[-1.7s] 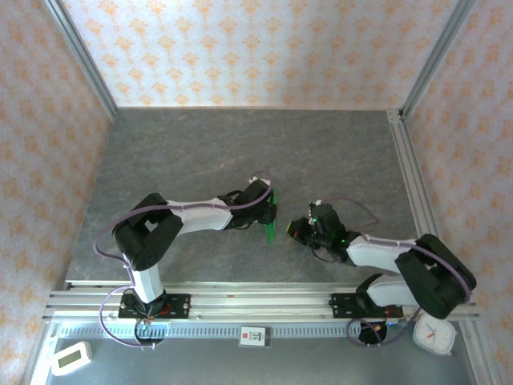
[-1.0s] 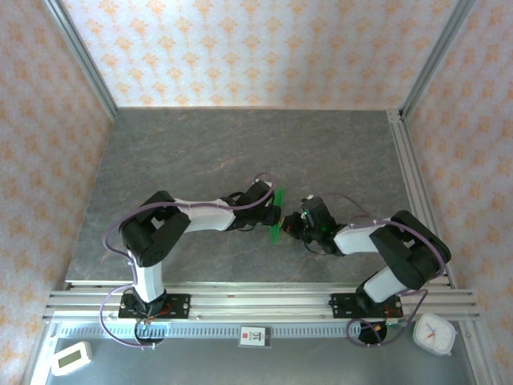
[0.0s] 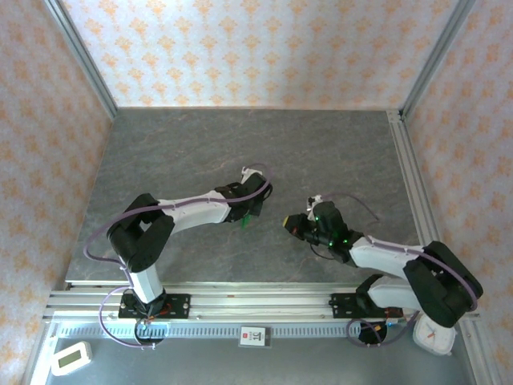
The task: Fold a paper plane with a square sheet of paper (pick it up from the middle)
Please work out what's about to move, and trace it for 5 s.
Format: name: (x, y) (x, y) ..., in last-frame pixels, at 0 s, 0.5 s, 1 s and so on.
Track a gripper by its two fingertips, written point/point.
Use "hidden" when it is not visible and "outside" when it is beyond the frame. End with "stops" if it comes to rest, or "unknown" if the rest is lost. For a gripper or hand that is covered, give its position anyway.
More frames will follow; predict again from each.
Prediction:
green folded paper plane: (249, 204) (248, 208) (247, 212) (252, 214) (256, 213) (259, 211) (262, 209) stops
robot's left gripper: (249, 197)/(249, 198) (239, 207)/(240, 207) (236, 206)/(246, 209) (238, 206)/(253, 211) (248, 203)/(262, 208) (256, 210)/(270, 216) (259, 208)/(273, 214) (257, 204)/(273, 211) (265, 190)/(282, 197) (238, 197)/(259, 201) (256, 199)/(274, 201)

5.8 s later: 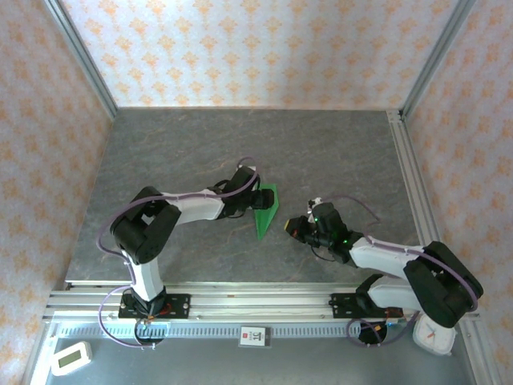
green folded paper plane: (265, 207) (275, 215) (285, 222) (288, 225) (289, 228) (276, 219) (247, 196) (244, 192) stops
robot's left gripper: (251, 196)/(270, 196) (269, 204)/(281, 205) (279, 214)/(289, 217) (286, 223)/(294, 226) (286, 234)/(292, 237) (279, 224)/(280, 224) (243, 198)/(243, 198) (237, 198)/(246, 201) (237, 197)/(249, 200) (236, 197)/(250, 200) (239, 196)/(253, 199)
robot's right gripper: (286, 226)/(286, 226) (287, 227)/(287, 227) (295, 226)/(295, 226) (301, 230)/(301, 230) (300, 229)/(300, 229) (297, 213)/(297, 213) (291, 228)/(291, 228) stops

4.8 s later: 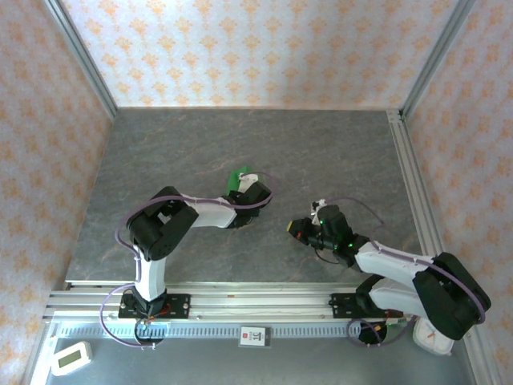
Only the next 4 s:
robot's left gripper: (238, 197)/(252, 199) (240, 196)/(255, 200) (240, 195)/(256, 200) (245, 183)/(262, 188) (200, 144)/(233, 142) (130, 181)/(159, 168) (136, 187)/(165, 177) (138, 181)/(166, 172) (139, 180)/(167, 172)
robot's right gripper: (289, 227)/(289, 227) (289, 227)/(289, 227) (289, 227)/(289, 227) (288, 226)/(288, 226) (305, 181)/(326, 194) (351, 175)/(376, 190) (356, 182)/(383, 192) (358, 172)/(384, 183) (358, 173)/(384, 184)

